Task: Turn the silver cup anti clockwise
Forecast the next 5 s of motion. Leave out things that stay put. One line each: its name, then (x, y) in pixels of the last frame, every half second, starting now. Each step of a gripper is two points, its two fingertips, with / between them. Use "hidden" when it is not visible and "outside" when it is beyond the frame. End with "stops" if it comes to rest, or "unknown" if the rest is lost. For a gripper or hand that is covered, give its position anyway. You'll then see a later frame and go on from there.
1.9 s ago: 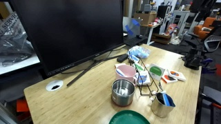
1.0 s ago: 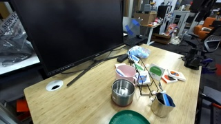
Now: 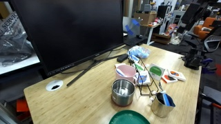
gripper: (186, 29)/(179, 32) (181, 36)/(176, 40) (168, 53)/(163, 60) (163, 58)/(159, 65) (162, 58)/(158, 65) (153, 64)/(152, 72) (154, 76)/(152, 85) (155, 79)/(153, 87) (156, 81)/(153, 90) (155, 85)/(152, 94) (154, 88)/(150, 98)

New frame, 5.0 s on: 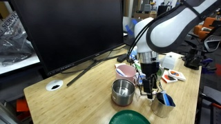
silver cup with handle: (163, 105) (163, 105) (163, 105) (167, 103) (172, 104) (169, 96) (171, 93) (173, 94) (172, 96) (166, 99) (165, 102)
gripper: (154, 88)/(150, 98) (154, 91)/(150, 100) (154, 94)/(152, 100) (154, 95)/(154, 97) (159, 96)/(159, 98) (156, 88)/(155, 90) (157, 88)/(158, 91) (158, 91)/(160, 93) (157, 94)/(159, 96) (159, 100)/(162, 103) (156, 108)/(160, 110)

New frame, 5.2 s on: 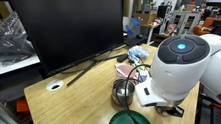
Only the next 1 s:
gripper: (157, 108)/(161, 111) (154, 106)/(167, 113) (151, 104)/(171, 114)

